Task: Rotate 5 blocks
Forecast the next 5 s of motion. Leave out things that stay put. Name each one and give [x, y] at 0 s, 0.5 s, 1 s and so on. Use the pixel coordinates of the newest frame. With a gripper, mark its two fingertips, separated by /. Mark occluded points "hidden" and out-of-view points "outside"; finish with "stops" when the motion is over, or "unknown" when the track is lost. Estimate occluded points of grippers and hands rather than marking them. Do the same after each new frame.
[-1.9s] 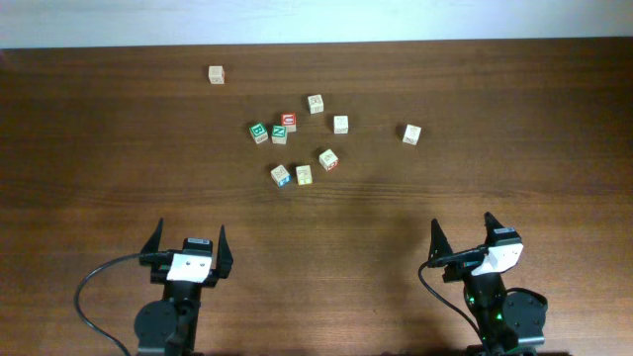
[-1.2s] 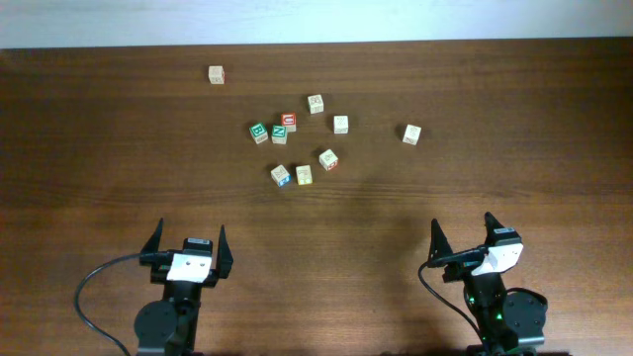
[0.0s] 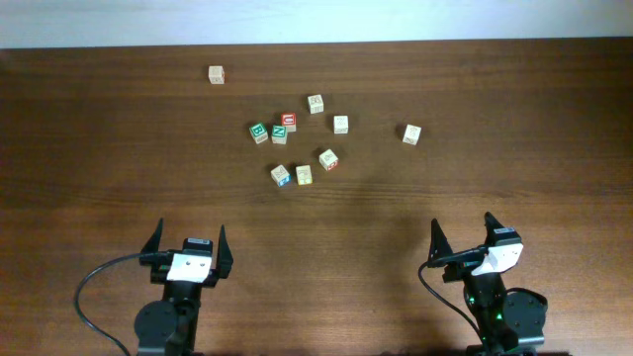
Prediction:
wooden block with red side: [328, 159] [328, 159] [328, 159] [328, 159] [328, 159] [328, 159] hidden hidden hidden [372, 196] [370, 192]
robot's left gripper: [161, 220]/[217, 226] [164, 219]/[219, 226] [165, 209]/[223, 218] [164, 150]/[224, 166] [176, 115]/[233, 132] [191, 109]/[244, 124] stops
robot's right gripper: [437, 220]/[486, 214] [437, 220]/[486, 214] [439, 217]/[489, 209] [434, 197]/[486, 181] [408, 142]/[450, 131] [321, 141]/[356, 130] [317, 164]/[340, 156] [324, 158]/[334, 153] [345, 188]/[354, 186] [367, 190]/[379, 190] [358, 184]/[375, 183]

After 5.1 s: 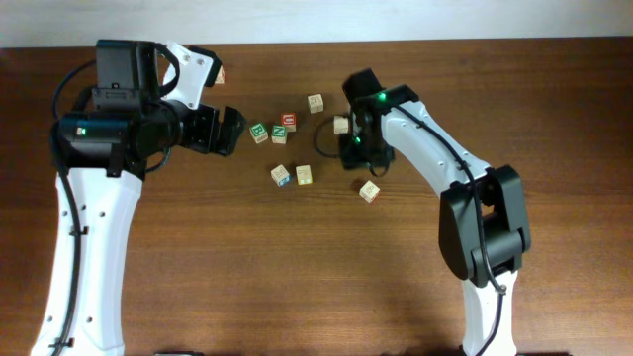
wooden block with red side: [369, 192] [369, 192] [369, 192] [369, 192] [375, 190] [379, 190] [381, 189] [382, 189] [383, 189] [384, 189] [388, 189]
wooden block with yellow side: [304, 175] [304, 175] [311, 180] [334, 198] [356, 194] [362, 191] [362, 190] [362, 189] [364, 189] [367, 189] [372, 188]
robot's left gripper: [192, 106]/[244, 121] [127, 121]/[186, 108] stops
robot's right gripper: [345, 167]/[362, 165] [293, 163]/[311, 160] [302, 173]/[314, 171] [329, 197]/[341, 196] [349, 188]/[361, 186] [353, 185]/[369, 182] [351, 180]/[373, 179] [339, 177]/[342, 176] [350, 187]/[352, 186] [355, 188]/[358, 188] [364, 186]/[366, 186]

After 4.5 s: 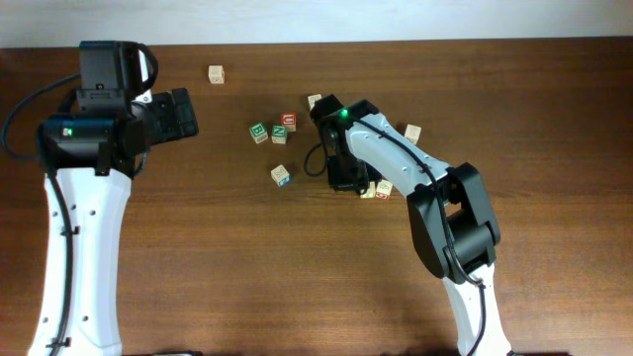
wooden block with yellow side: [367, 189] [372, 188] [377, 188] hidden hidden hidden hidden hidden [380, 189] stops
wooden block with blue side: [280, 175] [280, 175] [280, 175] [280, 175] hidden [296, 179] [320, 181] [345, 184] [361, 186] stops
robot's right gripper: [355, 188]/[358, 188] [364, 186]/[366, 186] [311, 151]/[324, 151] [266, 167]/[290, 157] [272, 176]/[287, 166] [295, 178]/[306, 175] [341, 182]/[353, 182] [350, 183]/[362, 182] [354, 183]/[371, 182] [340, 172]/[357, 171] [315, 180]/[330, 177]

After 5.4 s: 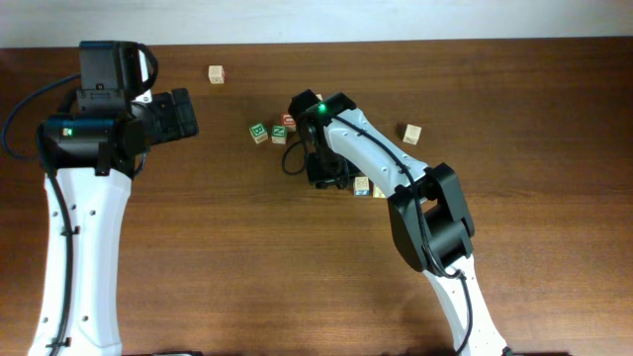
plain wooden block: [411, 134] [411, 134] [411, 134] [411, 134] [411, 134] [412, 135] [412, 137] [412, 138] [385, 146] [353, 170] [348, 178]
robot's right gripper: [328, 186]/[341, 183] [335, 184]/[347, 183] [343, 185]/[355, 184] [349, 185]/[361, 185] [374, 118]/[387, 119] [412, 96]/[427, 99] [403, 116]/[426, 120] [408, 133]/[419, 135] [385, 143]/[396, 144] [337, 171]/[348, 171] [344, 181]/[357, 181]

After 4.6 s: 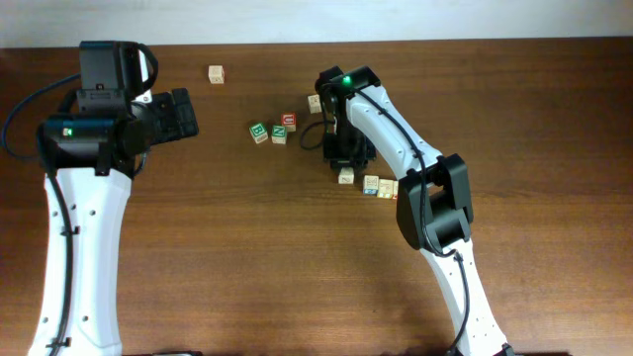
green N block: [279, 134] [279, 134] [279, 134] [279, 134] [279, 134] [279, 135] [280, 136] [295, 147] [311, 158] [323, 173] [336, 187]
robot's right gripper: [340, 174]/[351, 174] [343, 182]/[358, 182] [338, 171]/[356, 170] [279, 122]/[305, 123] [270, 125]/[295, 126] [274, 128]/[289, 129] [275, 131]/[287, 132] [282, 140]/[294, 140] [310, 155]/[322, 155] [332, 184]/[345, 183] [328, 193]/[340, 191]

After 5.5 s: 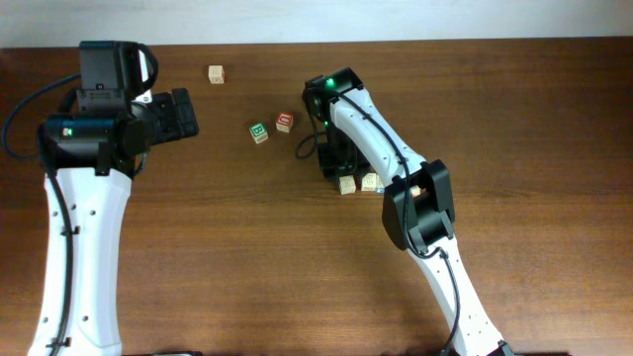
wooden block with red side: [412, 190] [412, 190] [412, 190] [412, 190] [412, 190] [410, 189] [402, 187] [392, 186] [378, 187] [373, 187] [373, 187]
wooden block with yellow side: hidden hidden [398, 188] [398, 188] [398, 188] [395, 187] [388, 186] [377, 186] [364, 187] [358, 187] [358, 187]
wooden block with blue side: [383, 184] [383, 184] [383, 184] [383, 184] [383, 184] [380, 184] [374, 183] [363, 183] [350, 184] [344, 184] [344, 184]
plain wooden block: [369, 182] [369, 182] [369, 182] [369, 182] [369, 182] [366, 182] [360, 182] [349, 182] [335, 183] [329, 183] [329, 183]
green N block: [346, 185] [346, 185] [346, 185] [346, 185] [346, 185] [345, 185] [343, 185] [334, 186] [321, 187] [315, 187] [315, 187]
robot's right gripper: [337, 184]/[357, 180] [339, 172]/[348, 171] [351, 112]/[358, 111] [441, 126]/[445, 127] [434, 181]/[437, 182] [425, 191]/[428, 191] [416, 186]/[419, 187] [394, 178]/[397, 178] [381, 181]/[384, 182] [375, 149]/[381, 150] [329, 143]/[337, 144]

